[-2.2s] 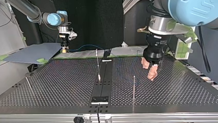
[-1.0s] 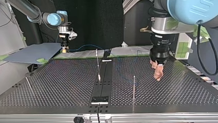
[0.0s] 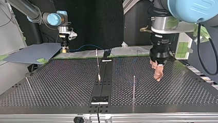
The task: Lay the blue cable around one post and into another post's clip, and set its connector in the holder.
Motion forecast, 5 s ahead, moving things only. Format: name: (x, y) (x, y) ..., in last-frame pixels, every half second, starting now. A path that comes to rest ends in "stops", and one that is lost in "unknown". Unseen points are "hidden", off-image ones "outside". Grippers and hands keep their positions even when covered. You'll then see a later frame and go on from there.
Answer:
blue cable with connector: (119, 63) (119, 63) (119, 63) (119, 63) (119, 62) (120, 62) (121, 61) (122, 61) stops
robot's left gripper: (157, 66) (155, 66) (139, 59) (119, 50) (112, 40) (109, 30) (106, 18) (112, 17) (112, 27) (112, 32) (109, 34)
robot's right gripper: (66, 50) (66, 50) (66, 50) (65, 51) (66, 52) (69, 49) (73, 47) (77, 45) (80, 45) stops

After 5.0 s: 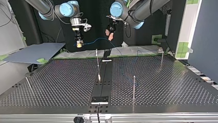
robot's left gripper: (109, 34) (107, 34) (106, 39) (105, 42) (105, 44) (104, 43) (103, 42) (103, 45) (105, 46) (106, 48) (106, 48)
robot's right gripper: (80, 45) (81, 45) (82, 45) (82, 44) (81, 44) (80, 45) (78, 45) (78, 47) (77, 48) (75, 50) (74, 52)

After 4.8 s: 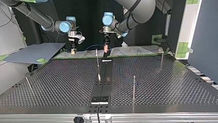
blue cable with connector: (123, 62) (123, 62) (122, 62) (122, 63) (122, 63) (121, 63) (121, 63) (121, 63) (120, 63) stops
robot's left gripper: (106, 48) (104, 49) (105, 50) (107, 51) (105, 52) (105, 53) (105, 53) (105, 54) (105, 56) (106, 58) (107, 59)
robot's right gripper: (74, 52) (73, 53) (73, 52) (73, 51) (72, 53) (73, 54) (72, 56) (70, 57) (69, 58) (70, 58) (66, 61)

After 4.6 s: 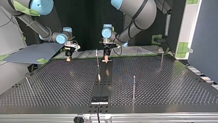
robot's left gripper: (106, 58) (107, 59) (106, 56) (105, 53) (102, 49) (98, 48) stops

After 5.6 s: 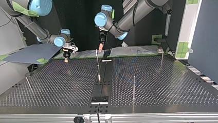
robot's left gripper: (101, 46) (106, 45) (105, 50) (110, 54) (124, 58) (131, 62) (137, 72) (139, 82) (134, 83) (137, 80) (137, 80)

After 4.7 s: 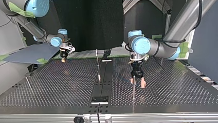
blue cable with connector: (115, 64) (115, 64) (114, 64) (113, 64) (112, 65) (111, 65) (109, 66) (108, 66) (107, 67) stops
robot's right gripper: (65, 59) (64, 60) (64, 61) (60, 63) (53, 68) (46, 72) (37, 71) (21, 68) (24, 69) stops

